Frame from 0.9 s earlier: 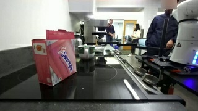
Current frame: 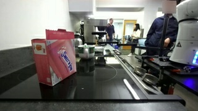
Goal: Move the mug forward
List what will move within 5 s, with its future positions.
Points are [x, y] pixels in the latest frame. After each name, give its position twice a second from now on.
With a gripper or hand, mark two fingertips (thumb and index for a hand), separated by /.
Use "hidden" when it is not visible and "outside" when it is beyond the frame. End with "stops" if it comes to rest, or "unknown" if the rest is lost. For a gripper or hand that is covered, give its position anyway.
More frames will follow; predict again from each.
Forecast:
bystander's hand: [165, 43]/[164, 46] [165, 42]/[164, 46] [165, 42]/[164, 46] [165, 42]/[164, 46] [165, 42]/[164, 46] [165, 42]/[164, 46] [165, 42]/[164, 46] [165, 42]/[164, 46] [166, 41]/[165, 44] [166, 38]/[165, 41] outside
gripper: outside [111, 12]/[99, 10] [105, 26]/[90, 26] [102, 35]/[88, 35] [102, 42]/[90, 42] [101, 47]/[89, 47] [97, 49]/[86, 49] [95, 53]/[89, 53] [92, 53]/[90, 53] [91, 52]/[90, 52] [95, 49]/[93, 49]

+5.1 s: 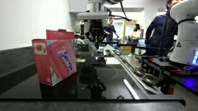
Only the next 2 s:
white and green mug: [86, 49] [95, 51] [101, 54] [102, 55] [103, 55]
bystander's hand: outside [166, 10]/[165, 11] outside outside [166, 39]/[164, 42]
gripper: [97, 49]/[96, 49] [106, 51]/[105, 51] [111, 55]/[110, 54] [113, 56]/[111, 56] [115, 50]/[106, 49]

